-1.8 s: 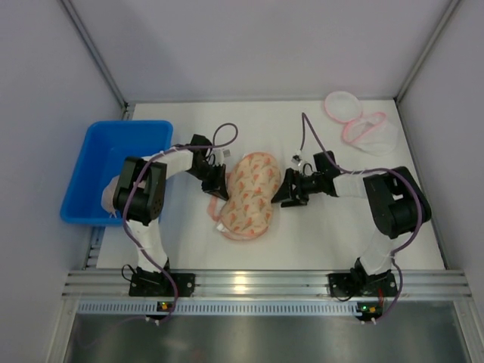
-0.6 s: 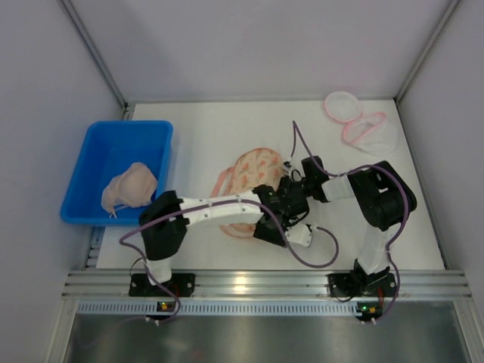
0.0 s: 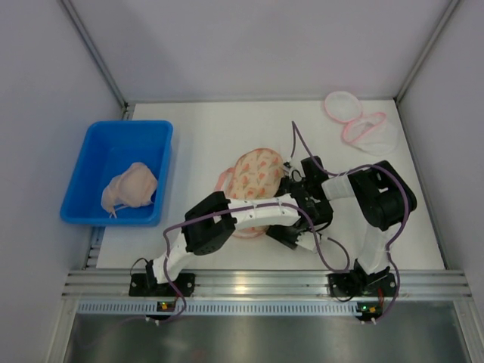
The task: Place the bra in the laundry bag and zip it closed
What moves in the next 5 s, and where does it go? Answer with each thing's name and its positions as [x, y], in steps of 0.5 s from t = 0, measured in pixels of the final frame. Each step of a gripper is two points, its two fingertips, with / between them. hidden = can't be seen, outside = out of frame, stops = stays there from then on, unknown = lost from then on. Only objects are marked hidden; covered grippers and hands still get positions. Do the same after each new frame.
peach patterned laundry bag: [250, 194] [250, 194] [250, 193] [250, 192] [247, 192] [245, 190] [241, 193] [239, 197] stops
robot's left gripper: [274, 219]/[267, 233] [271, 222]/[265, 233] [268, 227]/[265, 233] [261, 238]/[261, 238] [259, 248]/[259, 248] [273, 228]/[273, 228] [267, 237]/[267, 237] [267, 242]/[267, 242] [273, 225]/[273, 225] [280, 206]/[272, 233] [244, 201]/[249, 229]
robot's right gripper: [266, 209]/[266, 209] [266, 209]/[266, 209] [266, 208]/[266, 208] [267, 205]/[267, 205] [267, 200]/[269, 201] [273, 209]/[281, 215] [274, 208]/[274, 208] [275, 201]/[284, 210] [273, 211]/[279, 218] [273, 214]/[273, 214] [272, 214]/[272, 214]

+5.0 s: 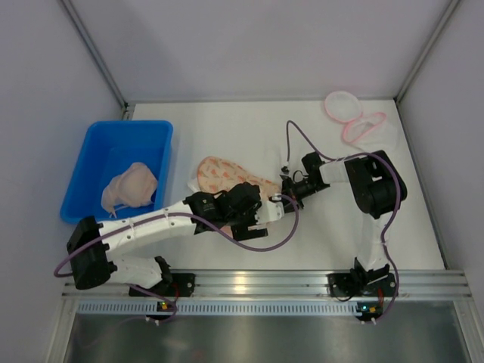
peach patterned laundry bag: [237, 196] [237, 197] [237, 198] [237, 198] [237, 199] [235, 204] stops
robot's left gripper: [244, 202]/[249, 230] [261, 207]/[266, 234] [258, 198]/[265, 224] [263, 204]/[266, 229] [258, 203]/[261, 229] [257, 193]/[261, 218] [261, 195]/[262, 218] [255, 209]/[254, 234] [283, 232]/[276, 244] [281, 231]/[273, 239] [274, 230]/[274, 230]
robot's right gripper: [272, 214]/[272, 214] [272, 214]/[272, 214] [273, 215]/[273, 216] [273, 216]/[273, 216] [274, 217]/[274, 217] [274, 220]/[274, 220] [273, 225]/[273, 225] [273, 221]/[273, 221] stops

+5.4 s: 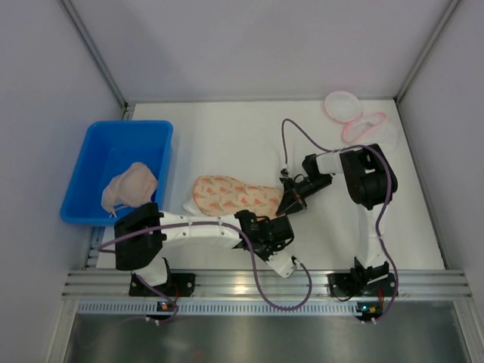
peach patterned laundry bag: [235, 207] [239, 206] [244, 203] [245, 210] [245, 216] [245, 212] [246, 208] [249, 202] [252, 197] stops
robot's left gripper: [260, 242]/[260, 242] [259, 237]/[259, 237] [278, 215]/[278, 215] [277, 220]/[277, 220] [262, 231]/[262, 231] [262, 228]/[262, 228] [269, 219]/[269, 219] [261, 193]/[258, 221] [240, 198]/[244, 226] [253, 202]/[258, 228] [246, 196]/[251, 221]
robot's right gripper: [278, 215]/[278, 215] [282, 196]/[290, 203] [286, 200]/[293, 209] [281, 206]/[281, 206] [285, 198]/[285, 199] [284, 191]/[292, 200] [264, 202]/[271, 210] [268, 204]/[268, 204] [269, 199]/[269, 199] [269, 199]/[269, 199] [271, 203]/[271, 203]

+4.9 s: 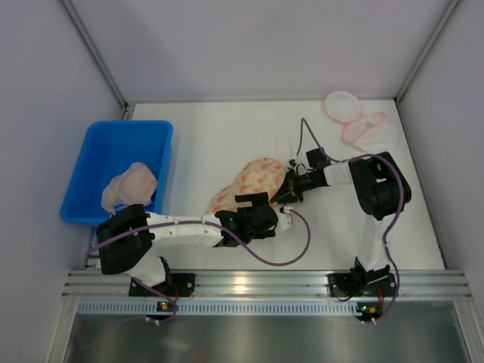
peach patterned laundry bag: [251, 197] [250, 197] [250, 197] [250, 197] [249, 198] [248, 200] [248, 204] [248, 208] [248, 211] stops
robot's left gripper: [246, 196]/[252, 221] [251, 199]/[256, 225] [248, 209]/[250, 235] [245, 202]/[247, 228] [246, 198]/[248, 224] [244, 195]/[244, 218] [248, 185]/[248, 207] [248, 198]/[249, 224] [248, 213]/[247, 242] [239, 222]/[237, 250] [239, 211]/[239, 237]
robot's right gripper: [271, 202]/[271, 202] [271, 203]/[271, 203] [271, 203]/[271, 203] [271, 204]/[271, 204] [271, 206]/[271, 206] [270, 208]/[270, 208] [269, 212]/[269, 212] stops

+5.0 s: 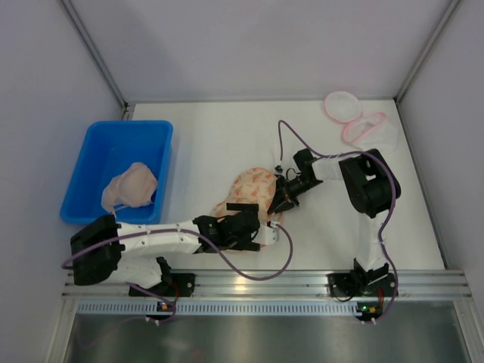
robot's left gripper: [240, 208]/[241, 234] [238, 201]/[239, 225] [243, 203]/[246, 230] [238, 215]/[239, 243] [250, 226]/[248, 255] [246, 216]/[244, 241] [243, 207]/[242, 231] [253, 223]/[249, 251] [272, 229]/[270, 241] [243, 248]/[243, 250] [278, 231]/[271, 243]

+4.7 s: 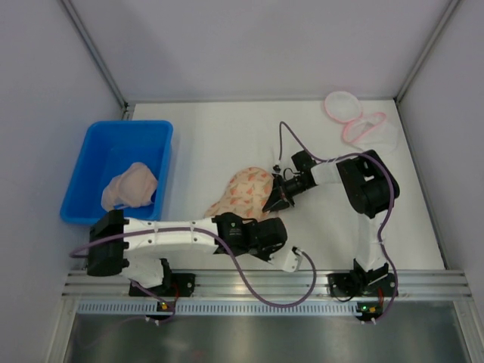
peach patterned laundry bag: [244, 211] [243, 212] [242, 212] [242, 213] [242, 214] [239, 210] [234, 206] [233, 200] [239, 190] stops
robot's left gripper: [263, 236]/[260, 245] [270, 226]/[262, 238] [266, 220]/[260, 229] [260, 228]/[260, 228] [257, 256]/[257, 256] [252, 252]/[252, 252] [258, 232]/[258, 232] [267, 219]/[260, 235] [234, 201]/[239, 229] [241, 199]/[249, 225] [234, 194]/[242, 219]
robot's right gripper: [263, 212]/[263, 212] [264, 213]/[264, 213] [264, 213]/[264, 213] [265, 213]/[265, 213] [265, 210]/[265, 210] [266, 197]/[275, 205] [255, 214]/[261, 220] [252, 214]/[252, 214] [255, 207]/[256, 207] stops

